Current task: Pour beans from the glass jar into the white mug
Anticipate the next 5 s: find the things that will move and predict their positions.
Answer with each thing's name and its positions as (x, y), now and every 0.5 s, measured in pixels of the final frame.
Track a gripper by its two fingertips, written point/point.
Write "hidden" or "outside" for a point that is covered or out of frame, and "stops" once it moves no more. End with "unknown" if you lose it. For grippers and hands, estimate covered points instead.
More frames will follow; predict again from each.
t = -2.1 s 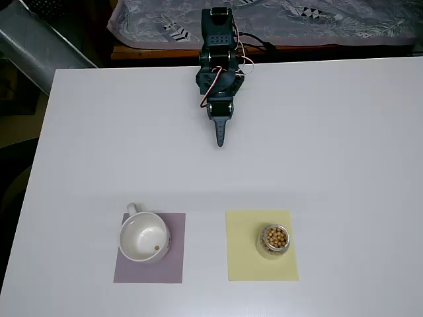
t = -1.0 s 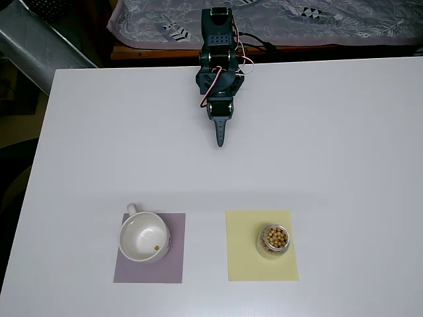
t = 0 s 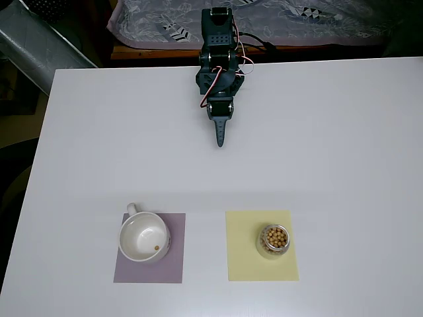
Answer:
gripper: (220, 148)/(220, 148) (220, 148)/(220, 148) (220, 148)/(220, 148) (219, 148)/(219, 148) (218, 148)/(218, 148) (213, 139)/(215, 139) (215, 148)/(243, 152) (220, 179)/(266, 177) (228, 208)/(273, 205) (246, 222)/(297, 214) (258, 242)/(303, 232)

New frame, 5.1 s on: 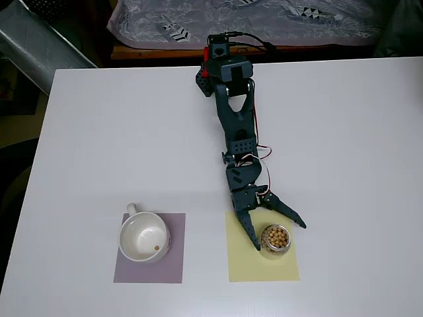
glass jar of beans: (274, 241) (275, 241) (276, 240) (245, 236) (214, 231) (183, 227) (186, 232) (185, 236) stops
gripper: (260, 245)/(303, 236) (261, 252)/(302, 243) (265, 254)/(291, 248) (247, 251)/(275, 247) (209, 244)/(231, 246) (178, 237)/(191, 243) (182, 243)/(188, 250) (181, 246)/(183, 252) (187, 244)/(182, 251) (188, 244)/(180, 251) (188, 247)/(180, 254)

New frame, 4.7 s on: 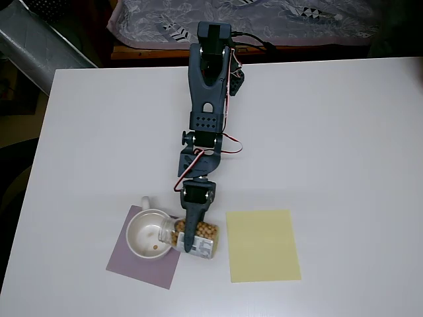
glass jar of beans: (190, 238) (181, 238) (176, 241) (176, 243) (179, 241) (199, 233) (218, 225) (244, 216) (269, 213) (270, 233) (268, 239)
gripper: (194, 246)/(186, 253) (187, 247)/(178, 255) (182, 249)/(171, 256) (182, 250)/(170, 258) (181, 250)/(169, 258) (177, 252)/(179, 263) (211, 243)/(237, 248) (232, 222)/(260, 220) (260, 228)/(285, 222) (262, 247)/(287, 241) (256, 254)/(282, 249)

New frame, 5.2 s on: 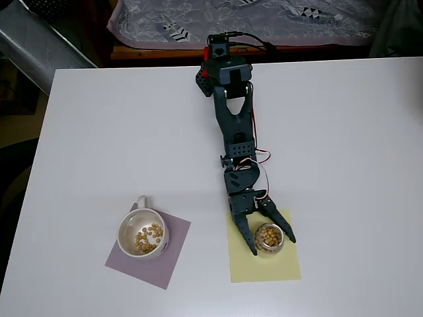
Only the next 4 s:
gripper: (257, 254)/(291, 247) (254, 247)/(293, 239) (224, 209)/(267, 202) (214, 179)/(239, 175) (213, 168)/(218, 173) (214, 153)/(215, 159) (212, 148)/(212, 148) (217, 148)/(217, 148) (217, 148)/(217, 148)

